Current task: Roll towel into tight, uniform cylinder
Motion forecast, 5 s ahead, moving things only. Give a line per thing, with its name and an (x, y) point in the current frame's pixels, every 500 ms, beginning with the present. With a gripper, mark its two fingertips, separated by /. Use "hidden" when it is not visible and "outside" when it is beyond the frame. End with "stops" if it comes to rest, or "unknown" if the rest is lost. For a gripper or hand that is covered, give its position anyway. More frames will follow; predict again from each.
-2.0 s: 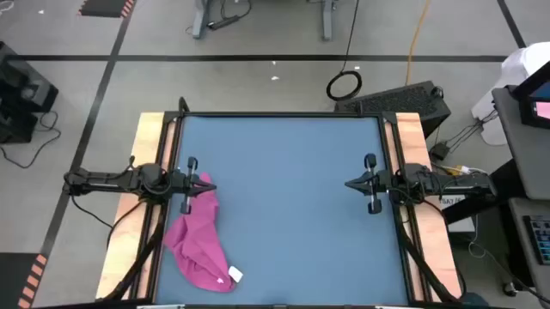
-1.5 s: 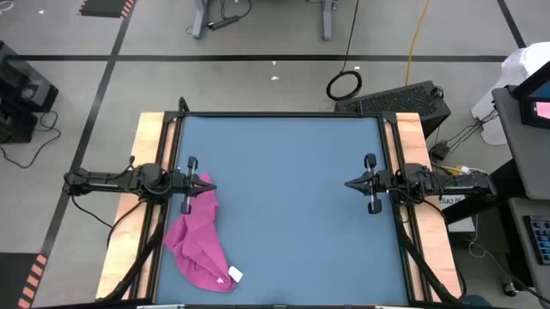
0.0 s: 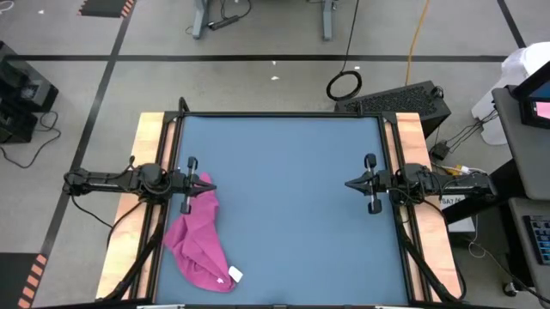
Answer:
robot's left gripper: (216, 188)/(216, 188) (216, 188)/(216, 188) (216, 188)/(216, 188) (216, 187)/(216, 187) (217, 186)/(216, 187) (216, 185)/(216, 185) (214, 171)/(214, 171) (217, 174)/(218, 178) (199, 182)/(204, 187) (195, 199)/(199, 204) (204, 210)/(206, 215)
robot's right gripper: (345, 184)/(345, 184) (345, 184)/(345, 184) (346, 184)/(346, 184) (353, 173)/(353, 173) (356, 159)/(356, 159) (336, 171)/(336, 171) (314, 184)/(314, 184) (299, 204)/(299, 204) (292, 213)/(292, 213) stops

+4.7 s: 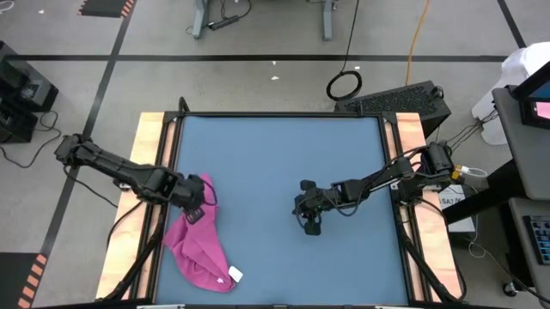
pink towel: (198, 239) (199, 240) (199, 240) (200, 240) (200, 240) (201, 240) (204, 242) (210, 242) (220, 238) (225, 232) (228, 230)
robot's left gripper: (194, 201)/(198, 207) (208, 217)/(208, 217) (230, 213)/(230, 213) (204, 232)/(204, 239) (190, 229)/(190, 240) (193, 214)/(192, 224) (207, 220)/(207, 220) (232, 204)/(232, 205) (252, 189)/(252, 189) (254, 177)/(254, 178) (258, 177)/(259, 178)
robot's right gripper: (292, 213)/(292, 213) (291, 214)/(291, 214) (289, 223)/(289, 223) (292, 235)/(292, 235) (293, 237)/(293, 237) (292, 234)/(292, 234) (292, 235)/(292, 235) (283, 228)/(283, 228) (279, 214)/(279, 213) (276, 223)/(279, 213) (266, 230)/(269, 218)

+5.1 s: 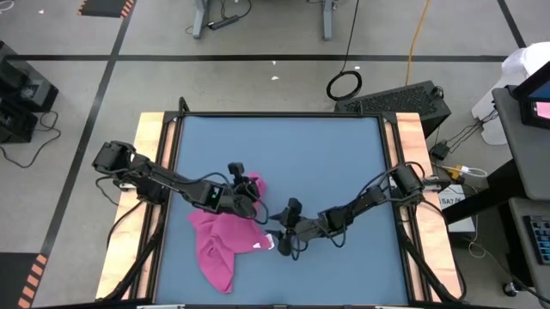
pink towel: (228, 230) (229, 229) (229, 229) (232, 229) (235, 229) (239, 230) (252, 233) (256, 233) stops
robot's left gripper: (258, 178)/(259, 181) (253, 187)/(256, 200) (237, 182)/(241, 194) (238, 177)/(243, 189) (238, 177)/(243, 188) (239, 179)/(244, 190) (233, 188)/(237, 199) (225, 195)/(229, 206) (223, 199)/(229, 209) (223, 196)/(227, 207) (220, 191)/(224, 202)
robot's right gripper: (265, 229)/(269, 218) (264, 228)/(268, 217) (264, 231)/(268, 219) (261, 233)/(263, 223) (266, 227)/(266, 226) (302, 235)/(302, 235) (325, 235)/(327, 232) (306, 224)/(310, 216) (283, 201)/(286, 193) (283, 204)/(284, 195) (289, 195)/(289, 195)

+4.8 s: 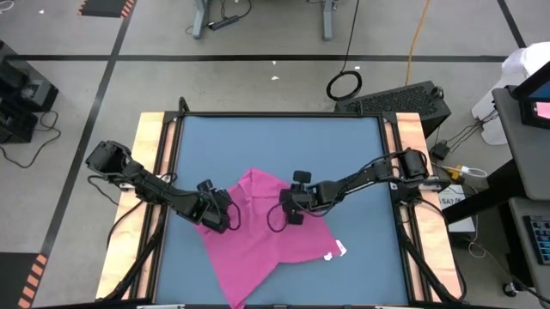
pink towel: (258, 233) (259, 232) (260, 230) (260, 230) (260, 230) (261, 230) (262, 229) (263, 227) (266, 222) (275, 215) (283, 209)
robot's left gripper: (223, 196)/(227, 207) (219, 186)/(223, 196) (227, 189)/(232, 200) (229, 191)/(233, 202) (234, 198)/(238, 209) (230, 196)/(234, 207) (233, 195)/(236, 206) (233, 195)/(236, 206) (233, 194)/(237, 205) (234, 193)/(238, 204) (253, 179)/(256, 190)
robot's right gripper: (286, 197)/(287, 192) (292, 197)/(294, 191) (288, 197)/(292, 188) (302, 205)/(305, 196) (302, 204)/(305, 196) (308, 201)/(311, 194) (291, 196)/(293, 188) (295, 188)/(296, 185) (299, 176)/(299, 176) (318, 158)/(318, 158) (317, 161)/(318, 157)

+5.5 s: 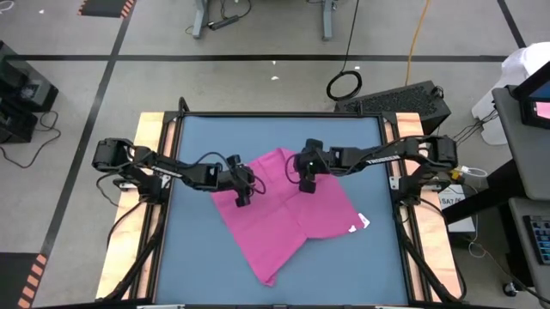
robot's left gripper: (253, 174)/(255, 185) (252, 175)/(254, 186) (253, 177)/(255, 188) (252, 178)/(254, 189) (253, 178)/(255, 188) (254, 178)/(256, 188) (254, 178)/(255, 188) (254, 178)/(255, 188) (254, 175)/(256, 185) (250, 160)/(254, 171) (262, 187)/(263, 199)
robot's right gripper: (295, 170)/(296, 162) (291, 175)/(292, 168) (292, 169)/(292, 168) (296, 152)/(296, 152) (292, 169)/(293, 165) (291, 170)/(293, 163) (293, 166)/(293, 165) (298, 155)/(298, 155) (308, 135)/(309, 134) (320, 170)/(323, 163) (331, 214)/(333, 206)

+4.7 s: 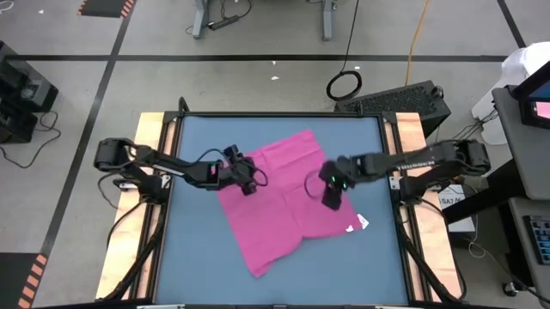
robot's left gripper: (253, 158)/(258, 169) (255, 204)/(255, 216) (244, 206)/(245, 218) (238, 198)/(240, 209) (242, 198)/(244, 209) (248, 198)/(250, 210) (249, 198)/(251, 210) (249, 189)/(252, 201) (251, 178)/(255, 189) (235, 162)/(244, 169) (233, 165)/(241, 172)
robot's right gripper: (324, 192)/(327, 184) (332, 217)/(335, 209) (327, 231)/(330, 223) (332, 240)/(334, 232) (325, 243)/(328, 236) (316, 236)/(319, 229) (313, 228)/(316, 221) (313, 208)/(317, 201) (313, 181)/(317, 174) (311, 158)/(315, 152) (314, 130)/(318, 125)

